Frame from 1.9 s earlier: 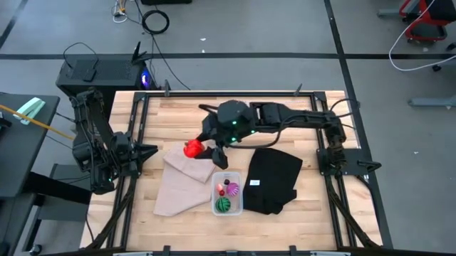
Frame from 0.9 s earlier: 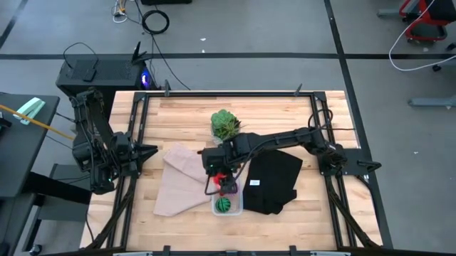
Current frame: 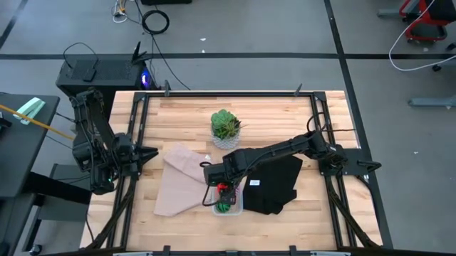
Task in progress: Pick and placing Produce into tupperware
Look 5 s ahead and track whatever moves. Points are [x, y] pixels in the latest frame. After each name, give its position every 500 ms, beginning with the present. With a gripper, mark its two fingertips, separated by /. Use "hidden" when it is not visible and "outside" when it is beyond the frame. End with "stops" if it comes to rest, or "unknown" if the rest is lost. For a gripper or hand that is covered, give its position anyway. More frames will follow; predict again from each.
robot's left gripper: [158, 150]/[158, 153] [158, 150]/[158, 153] [158, 150]/[159, 153] [158, 150]/[159, 153] [158, 150]/[159, 153] [158, 149]/[158, 152] [158, 149]/[159, 152] [159, 140]/[160, 142] [157, 127]/[157, 127] [165, 144]/[165, 144] [161, 153]/[161, 153]
robot's right gripper: [224, 192]/[226, 179] [224, 191]/[226, 178] [226, 192]/[228, 178] [227, 193]/[228, 178] [230, 189]/[232, 180] [234, 145]/[234, 145] [258, 109]/[258, 109] [276, 126]/[276, 126] [285, 129]/[285, 129] [284, 126]/[284, 126] [282, 126]/[282, 126]

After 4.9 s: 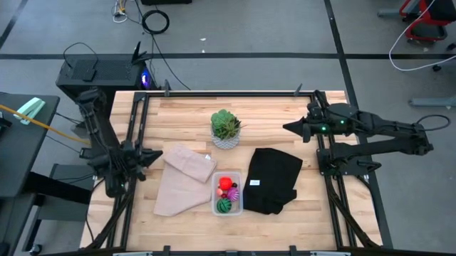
robot's left gripper: [163, 152]/[163, 152] [162, 149]/[162, 149] [181, 121]/[181, 121] [234, 150]/[234, 150] [202, 127]/[201, 127] [180, 133]/[180, 134] [180, 140]/[180, 140] [167, 138]/[167, 138] [170, 140]/[170, 140] [168, 138]/[168, 138] [167, 134]/[167, 134]

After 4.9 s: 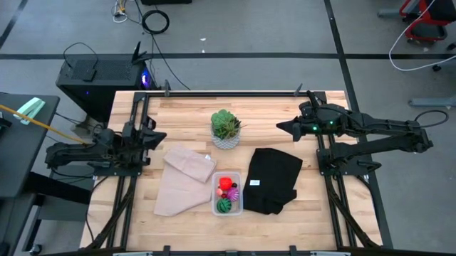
robot's left gripper: [166, 134]/[166, 134] [168, 137]/[168, 137] [179, 149]/[179, 149] stops
robot's right gripper: [277, 125]/[277, 125] [277, 125]/[277, 125] [277, 125]/[277, 125] [283, 117]/[283, 117] [302, 116]/[302, 116] [323, 115]/[323, 115] [307, 132]/[307, 132] [293, 141]/[293, 141] [294, 135]/[294, 135] [294, 138]/[294, 138] [288, 144]/[288, 144]

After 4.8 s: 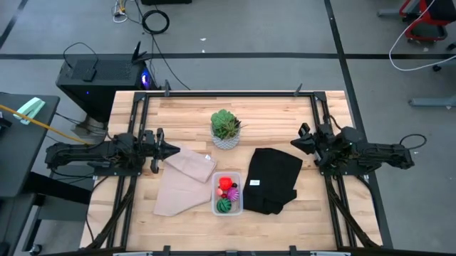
robot's right gripper: [291, 141]/[291, 141] [285, 142]/[285, 142] [284, 143]/[284, 143] [282, 152]/[282, 152] stops

